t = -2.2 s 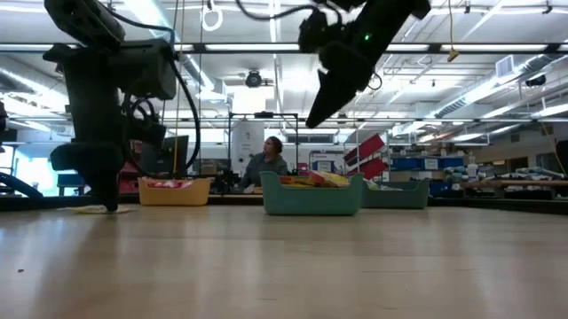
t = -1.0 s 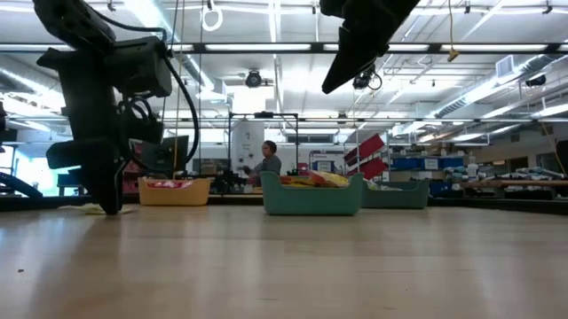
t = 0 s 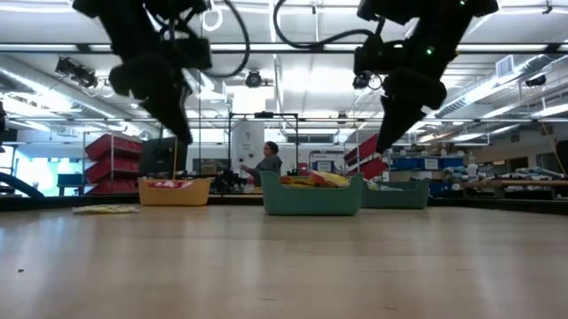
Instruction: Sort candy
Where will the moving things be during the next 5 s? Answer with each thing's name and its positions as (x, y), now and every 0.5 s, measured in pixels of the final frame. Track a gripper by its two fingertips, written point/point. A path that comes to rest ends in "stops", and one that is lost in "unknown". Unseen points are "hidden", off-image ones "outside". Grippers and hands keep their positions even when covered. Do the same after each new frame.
yellow candy packet: (106, 209) (106, 209) (109, 209) (135, 193) (178, 166) (236, 127) (277, 152) (293, 166) (293, 175) stops
robot's left gripper: (188, 145)/(188, 145) (130, 160)/(126, 163) (105, 203)/(102, 211) (121, 209)/(120, 210) (181, 159)/(181, 159) (235, 125)/(235, 125) (282, 151)/(282, 151) (289, 160)/(289, 160) (294, 151)/(293, 152) (277, 103)/(277, 103) (234, 97)/(234, 97)
robot's right gripper: (379, 152)/(379, 151) (381, 160)/(381, 159) (375, 156)/(375, 155) (375, 156)/(375, 155) (387, 161)/(388, 159) (358, 171)/(361, 170) (373, 158)/(374, 158) (396, 109)/(397, 111) (386, 110)/(387, 111) (335, 135)/(335, 135) (320, 199)/(320, 199)

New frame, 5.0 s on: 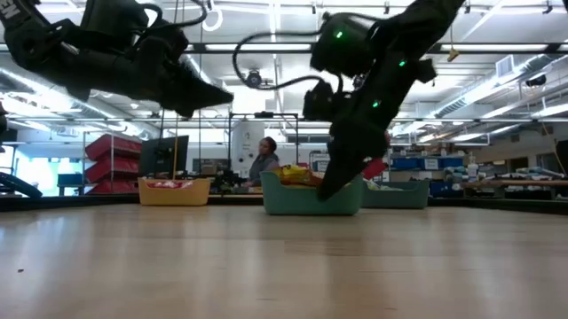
yellow candy packet: (293, 175) (279, 177) (279, 178) (279, 178) (279, 179) stops
green bin of yellow candy: (312, 195) (291, 194) (285, 194) (286, 194) (292, 194) stops
orange bin of red candy: (174, 192) (174, 192) (174, 192) (174, 192) (174, 192) (175, 192) (178, 192) (184, 192) (203, 193) (220, 193) (220, 193)
robot's left gripper: (234, 97)/(234, 97) (228, 113)/(228, 113) (248, 145)/(248, 145) (270, 194)/(270, 194) (264, 186)/(264, 186) (255, 175)/(255, 175) (206, 176)/(206, 176) (215, 183)/(215, 183) (241, 180)/(241, 180) (252, 162)/(252, 162) (267, 174)/(267, 174)
robot's right gripper: (320, 199)/(320, 199) (306, 190)/(306, 190) (304, 159)/(304, 159) (326, 173)/(326, 173) (312, 189)/(312, 189) (307, 191)/(307, 191) (302, 185)/(302, 185) (302, 186)/(302, 186) (302, 186)/(302, 186) (302, 186)/(302, 186) (308, 162)/(308, 162)

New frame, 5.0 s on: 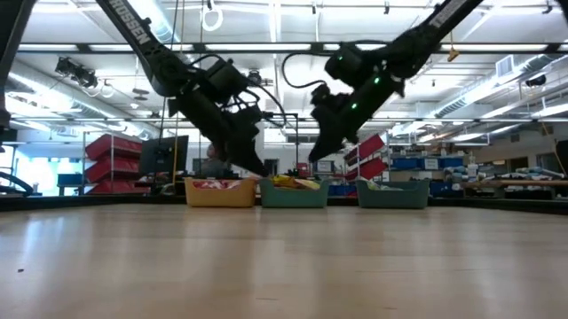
yellow candy packet: (283, 181) (282, 182) (282, 182) (282, 182) (282, 182) (282, 182) (282, 182) (278, 182) (274, 182) stops
dark teal bin of pale candy: (393, 194) (393, 194) (394, 194) (379, 194) (370, 194) (368, 194) (368, 194) (364, 194) (360, 194) (356, 194) (353, 194)
robot's left gripper: (267, 174)/(267, 174) (259, 179)/(259, 179) (258, 151)/(258, 151) (244, 153)/(244, 153) (244, 158)/(244, 158) (255, 145)/(255, 145) (241, 127)/(241, 127) (222, 123)/(222, 123) (223, 120)/(223, 120) (223, 118)/(223, 118) (227, 100)/(227, 100)
robot's right gripper: (308, 162)/(308, 162) (353, 177)/(353, 177) (366, 179)/(366, 179) (345, 187)/(345, 187) (333, 180)/(333, 180) (324, 173)/(324, 173) (398, 178)/(398, 178) (394, 185)/(394, 185) (395, 168)/(395, 168) (385, 180)/(385, 180) (364, 139)/(364, 139)

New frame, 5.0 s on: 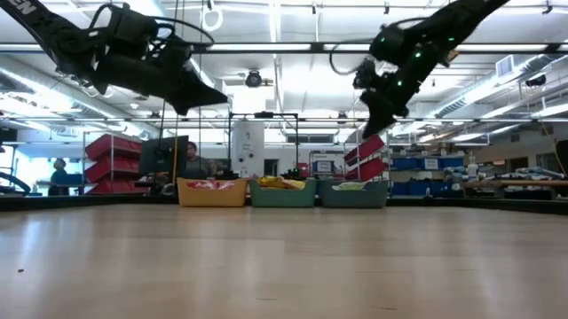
robot's left gripper: (227, 100)/(227, 100) (231, 79)/(231, 79) (232, 76)/(232, 76) (231, 77)/(231, 77) (223, 59)/(223, 59) (183, 67)/(183, 67) (162, 72)/(162, 72) (152, 68)/(152, 68) (142, 61)/(142, 61) (136, 70)/(136, 70) (142, 69)/(142, 69)
robot's right gripper: (364, 139)/(364, 139) (347, 111)/(347, 111) (363, 91)/(363, 91) (414, 99)/(414, 99) (421, 110)/(421, 110) (422, 114)/(422, 114) (428, 120)/(428, 120) (442, 90)/(442, 90) (452, 87)/(452, 87) (453, 84)/(453, 84) (456, 72)/(456, 72)

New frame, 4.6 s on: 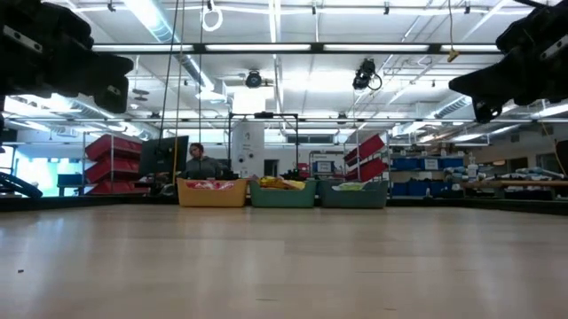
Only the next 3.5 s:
robot's left gripper: (130, 66)/(130, 66) (143, 71)/(143, 71) (150, 91)/(150, 91) (151, 81)/(151, 81) stops

